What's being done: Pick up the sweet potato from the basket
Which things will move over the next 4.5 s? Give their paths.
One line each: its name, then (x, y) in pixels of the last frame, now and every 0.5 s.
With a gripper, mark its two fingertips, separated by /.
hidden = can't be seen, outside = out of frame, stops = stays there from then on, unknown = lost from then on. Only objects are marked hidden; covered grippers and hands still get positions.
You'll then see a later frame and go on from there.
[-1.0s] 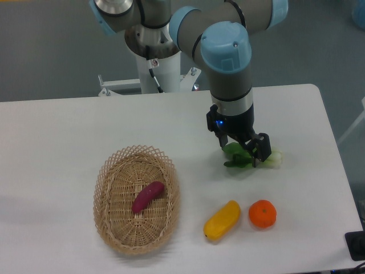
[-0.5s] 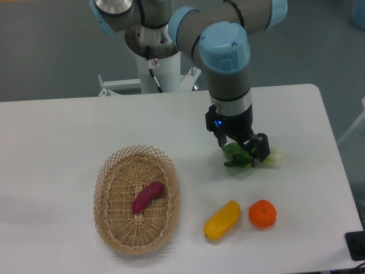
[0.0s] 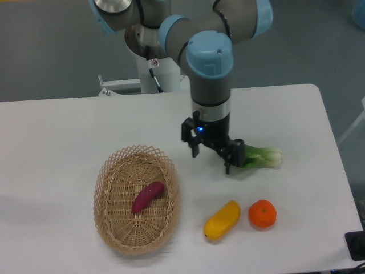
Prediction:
purple sweet potato: (148, 196) (148, 196) (148, 196) (148, 196) (148, 196) (144, 198) (159, 197) (220, 180) (262, 164) (290, 150)
gripper: (228, 171)/(196, 155) (180, 180)/(151, 167) (162, 186)/(135, 172) (158, 193)/(133, 178) (158, 199)/(135, 186) (150, 196)/(144, 193) (162, 194)/(157, 191) (225, 179)/(220, 177) (285, 152)/(279, 150) (296, 148)/(291, 145)

